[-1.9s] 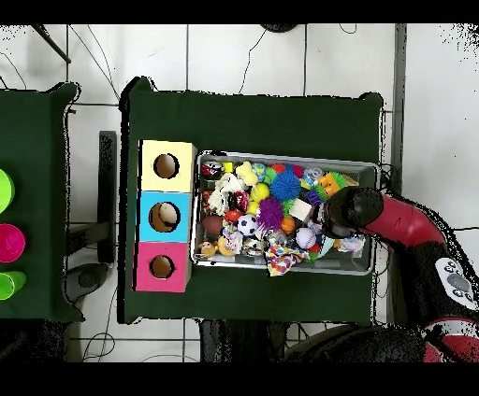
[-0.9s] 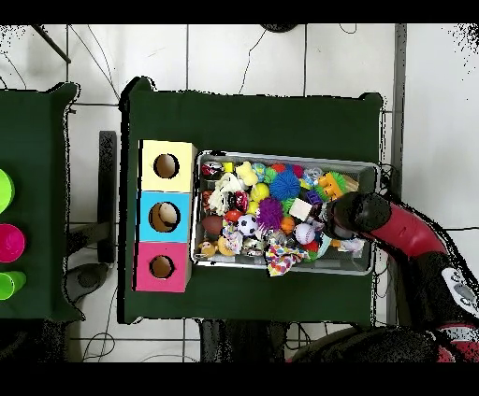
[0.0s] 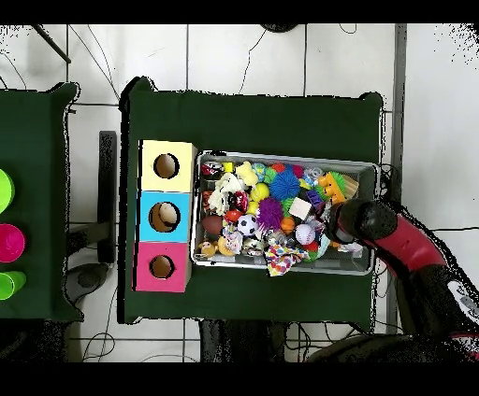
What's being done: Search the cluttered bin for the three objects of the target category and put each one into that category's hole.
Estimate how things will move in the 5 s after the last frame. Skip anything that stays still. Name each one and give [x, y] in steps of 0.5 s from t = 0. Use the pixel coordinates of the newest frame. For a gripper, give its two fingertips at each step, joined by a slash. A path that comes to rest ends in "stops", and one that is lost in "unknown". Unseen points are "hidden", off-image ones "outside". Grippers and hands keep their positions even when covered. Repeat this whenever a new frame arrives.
gripper: [318, 214]/[330, 220] [319, 214]/[329, 219] [318, 214]/[329, 219] [318, 214]/[328, 218] [318, 213]/[328, 217] [320, 212]/[327, 215] [321, 211]/[325, 213] [321, 209]/[321, 209] [315, 211]/[315, 211] [313, 210]/[313, 210] [309, 211]/[309, 211]

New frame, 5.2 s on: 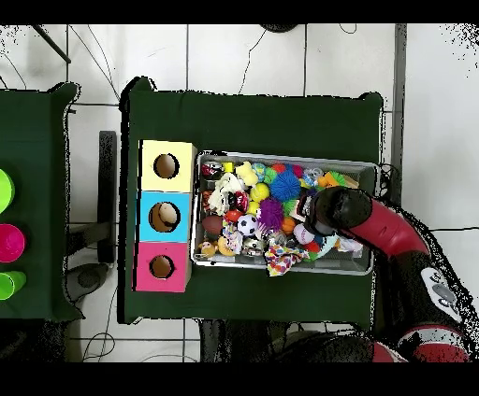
gripper: [309, 212]/[313, 214] [305, 213]/[318, 218] [304, 213]/[317, 218] [304, 214]/[317, 219] [307, 216]/[320, 221] [312, 218]/[324, 224] [313, 220]/[325, 226] [315, 219]/[327, 225] [316, 217]/[328, 223] [319, 212]/[331, 218] [320, 214]/[333, 220]

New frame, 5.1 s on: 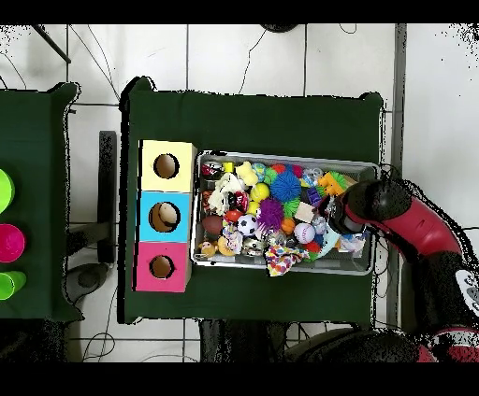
gripper: [320, 214]/[333, 220] [324, 215]/[336, 221] [324, 216]/[336, 223] [322, 217]/[333, 223] [317, 216]/[328, 223] [318, 216]/[328, 223] [322, 218]/[325, 219] [321, 218]/[323, 219] [317, 213]/[317, 213] [308, 206]/[308, 206] [301, 201]/[301, 201]

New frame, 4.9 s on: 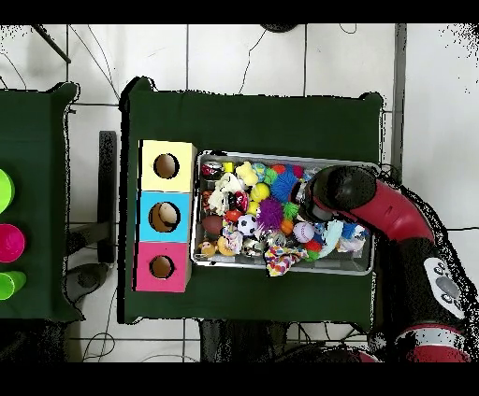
gripper: [302, 201]/[302, 201] [301, 201]/[301, 201] [309, 199]/[309, 199] [305, 196]/[319, 202] [307, 193]/[321, 199] [308, 200]/[322, 204] [313, 205]/[327, 210] [314, 210]/[327, 215] [313, 211]/[326, 216] [312, 212]/[325, 217] [312, 216]/[325, 220]

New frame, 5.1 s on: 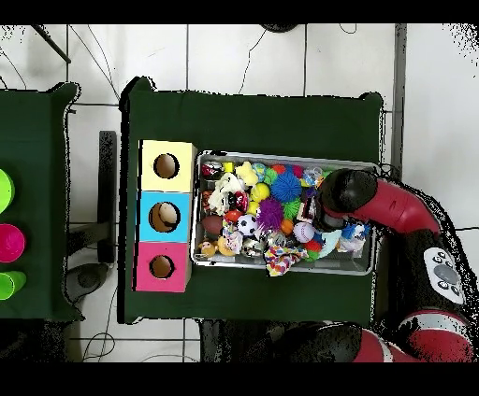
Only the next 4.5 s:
gripper: [311, 218]/[325, 221] [308, 219]/[322, 222] [301, 219]/[315, 221] [304, 219]/[318, 220] [316, 225]/[331, 226] [318, 223]/[332, 223] [315, 220]/[330, 220] [313, 221]/[327, 221] [315, 220]/[329, 220] [322, 218]/[326, 218]

